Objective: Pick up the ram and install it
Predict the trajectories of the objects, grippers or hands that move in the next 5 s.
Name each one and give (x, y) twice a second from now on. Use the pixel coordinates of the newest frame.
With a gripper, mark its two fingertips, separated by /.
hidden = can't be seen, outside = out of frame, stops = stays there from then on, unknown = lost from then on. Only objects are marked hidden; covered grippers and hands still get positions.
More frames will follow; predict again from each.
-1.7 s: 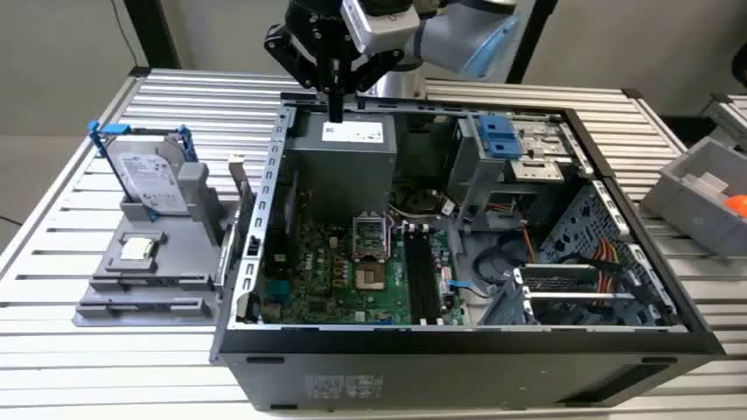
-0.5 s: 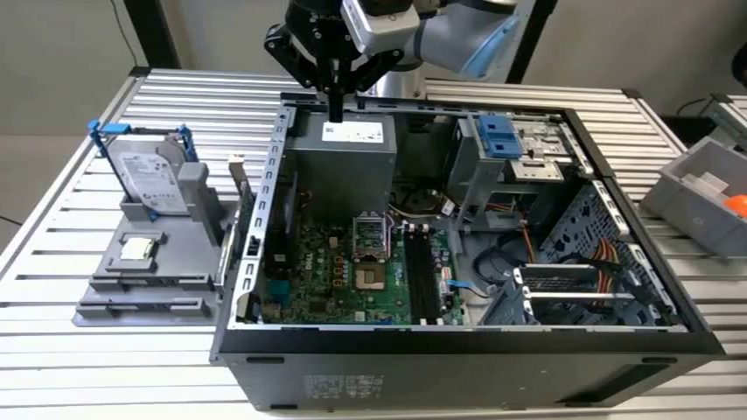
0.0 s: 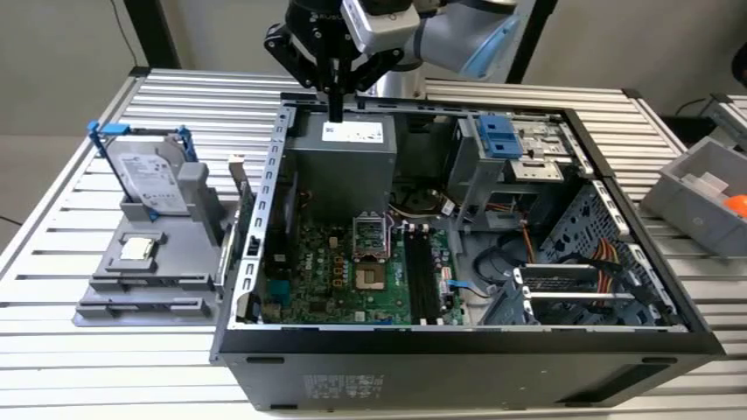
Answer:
gripper: (338, 117)/(338, 117) (338, 117)/(338, 117) (338, 117)/(338, 117) (337, 117)/(337, 117) (333, 117)/(333, 117) (329, 117)/(329, 117) (326, 117)/(326, 117) (321, 117)/(321, 117) (315, 116)/(315, 116) (309, 116)/(309, 116) (303, 116)/(303, 116)

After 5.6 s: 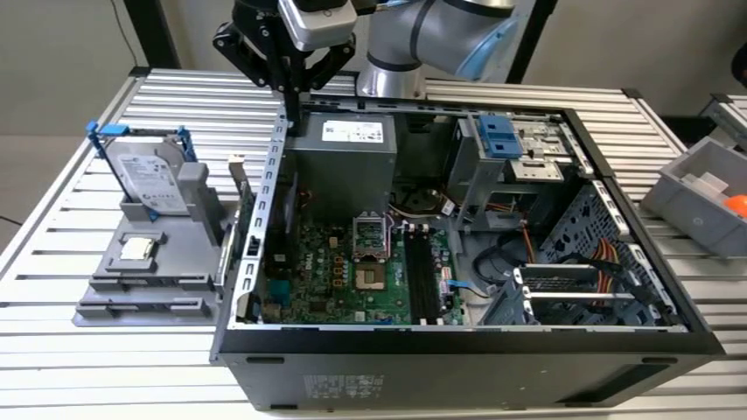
gripper: (297, 116)/(297, 116) (291, 115)/(291, 115) (286, 115)/(286, 115) (281, 115)/(281, 115) (276, 115)/(276, 115) (272, 115)/(272, 115) (268, 115)/(268, 115) (263, 114)/(263, 114) (257, 114)/(257, 114) (253, 114)/(253, 114) (247, 114)/(247, 114)

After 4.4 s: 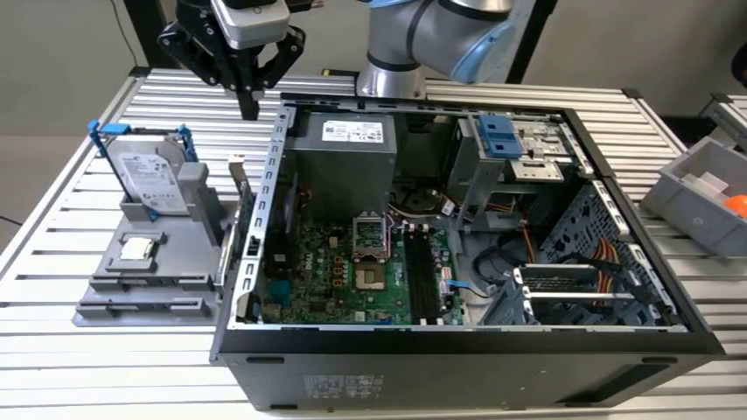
gripper: (253, 114)/(253, 114) (248, 114)/(248, 114) (243, 114)/(243, 114) (236, 113)/(236, 113) (229, 113)/(229, 113) (221, 113)/(221, 113) (213, 113)/(213, 113) (204, 112)/(204, 112) (195, 112)/(195, 112) (186, 112)/(186, 112) (177, 111)/(177, 111)

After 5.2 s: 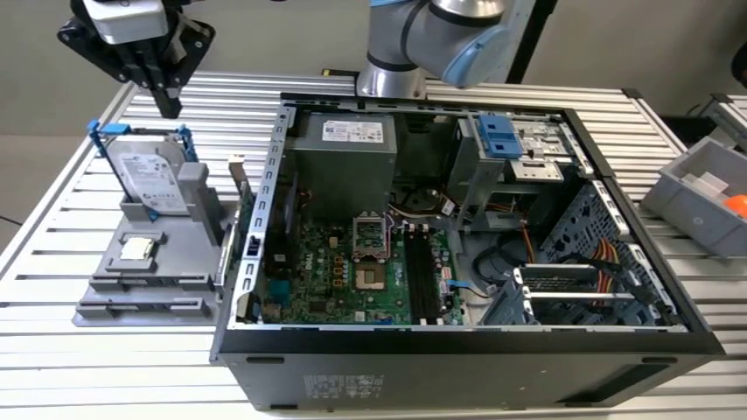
gripper: (174, 111)/(174, 111) (165, 111)/(165, 111) (157, 111)/(157, 111) (148, 110)/(148, 110) (140, 110)/(140, 110) (133, 110)/(133, 110) (130, 110)/(130, 110) (129, 110)/(129, 110) (129, 111)/(129, 111) (127, 114)/(127, 114) (124, 117)/(124, 117)

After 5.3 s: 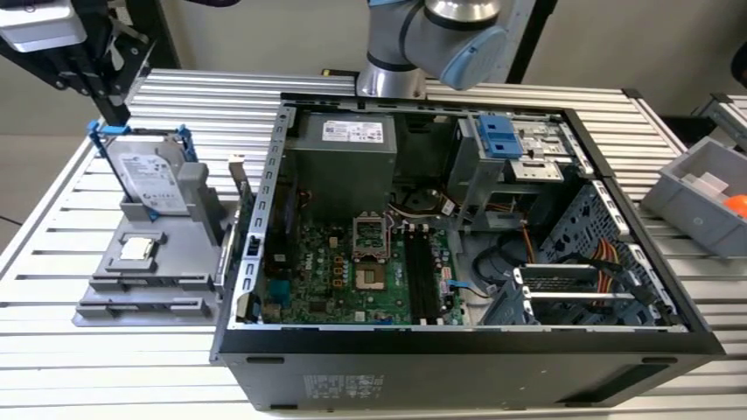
gripper: (121, 119)/(121, 119) (117, 122)/(117, 122) (113, 127)/(113, 127) (110, 131)/(110, 131) (106, 136)/(106, 136) (103, 140)/(103, 140) (100, 145)/(100, 145) (96, 150)/(96, 150) (92, 155)/(92, 155) (89, 160)/(89, 160) (84, 166)/(84, 166)

